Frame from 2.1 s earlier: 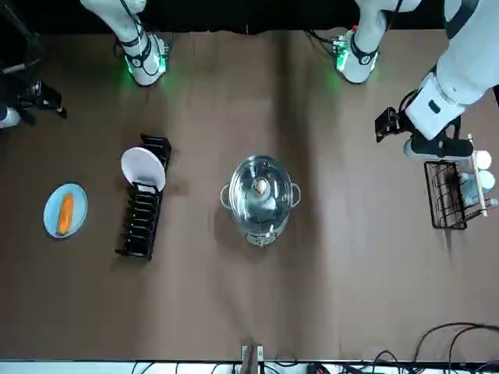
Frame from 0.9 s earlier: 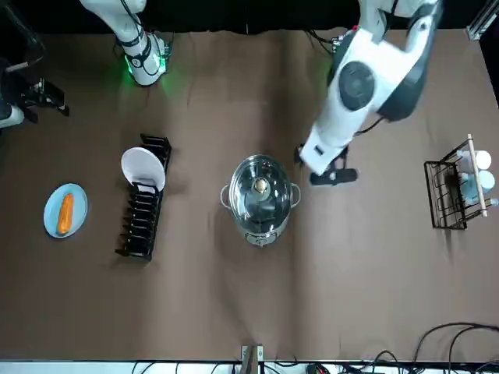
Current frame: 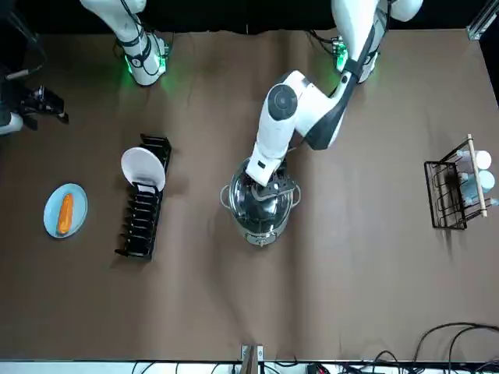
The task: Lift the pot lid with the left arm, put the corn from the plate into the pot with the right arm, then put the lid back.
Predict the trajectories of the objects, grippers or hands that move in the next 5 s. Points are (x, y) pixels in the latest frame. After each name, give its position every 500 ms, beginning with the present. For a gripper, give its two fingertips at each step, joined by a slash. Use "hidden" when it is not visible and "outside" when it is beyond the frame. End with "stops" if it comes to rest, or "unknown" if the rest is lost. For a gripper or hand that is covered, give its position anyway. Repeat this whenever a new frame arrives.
glass pot lid: (260, 192) (260, 192) (260, 192) (264, 193) (273, 196) (282, 198) (306, 198) (327, 202) (331, 203) (330, 199) (330, 197)
orange corn cob: (66, 213) (66, 213) (66, 213) (66, 213) (66, 213) (66, 213) (66, 213) (66, 213) (75, 199) (91, 172) hidden
left gripper: (68, 123)/(64, 115) (71, 153)/(68, 145) (70, 174)/(68, 168) (67, 193)/(66, 186) (69, 199)/(68, 192) (72, 205)/(70, 197) (75, 211)/(73, 202) (74, 216)/(66, 207) (83, 203)/(68, 196) (100, 176)/(84, 169) (153, 158)/(137, 153)
right gripper: (254, 189)/(263, 182) (255, 189)/(266, 185) (256, 189)/(266, 186) (260, 188)/(268, 186) (269, 190)/(277, 188) (278, 192)/(286, 190) (300, 193)/(308, 190) (319, 198)/(325, 194) (323, 199)/(329, 194) (322, 194)/(328, 189) (322, 192)/(327, 187)

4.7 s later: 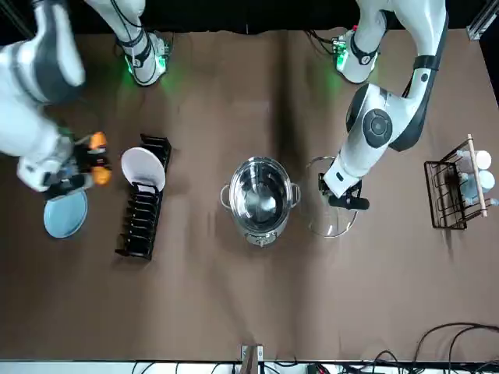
glass pot lid: (330, 197) (330, 197) (330, 197) (330, 197) (330, 197) (330, 197) (330, 197) (310, 193) (291, 189) (272, 189) (262, 193)
orange corn cob: (99, 159) hidden hidden hidden hidden (258, 202) stops
left gripper: (108, 164)/(91, 157) (192, 152)/(177, 150) (257, 153)/(243, 154) (266, 181)/(251, 183) (266, 191)/(252, 192) (267, 200)/(251, 199) (271, 201)/(249, 199) (213, 190)/(199, 184) (156, 178)/(150, 168) (119, 159)/(117, 147) (104, 140)/(101, 130)
right gripper: (322, 192)/(327, 187) (322, 192)/(327, 187) (322, 192)/(327, 187) (322, 192)/(327, 187) (322, 192)/(327, 187) (322, 192)/(328, 187) (323, 192)/(328, 187) (304, 186)/(311, 183) (286, 181)/(294, 179) (268, 181)/(276, 179) (258, 185)/(267, 183)

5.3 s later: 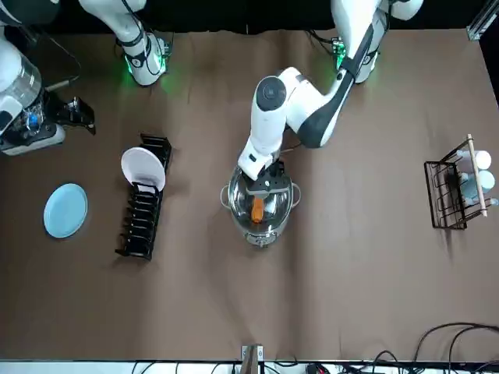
left gripper: (94, 135)/(92, 125) (91, 131)/(89, 122) (89, 132)/(87, 123) (90, 133)/(88, 124) (89, 136)/(87, 127) (88, 141)/(85, 131) (84, 144)/(81, 134) (82, 139)/(79, 130) (80, 132)/(78, 124) stops
right gripper: (257, 186)/(265, 185) (257, 188)/(265, 187) (255, 185)/(264, 184) (255, 185)/(264, 184) (255, 186)/(265, 184) (254, 186)/(267, 184) (278, 180)/(288, 173) (311, 168)/(318, 158) (345, 154)/(348, 143) (376, 145)/(376, 132) (391, 145)/(391, 132)

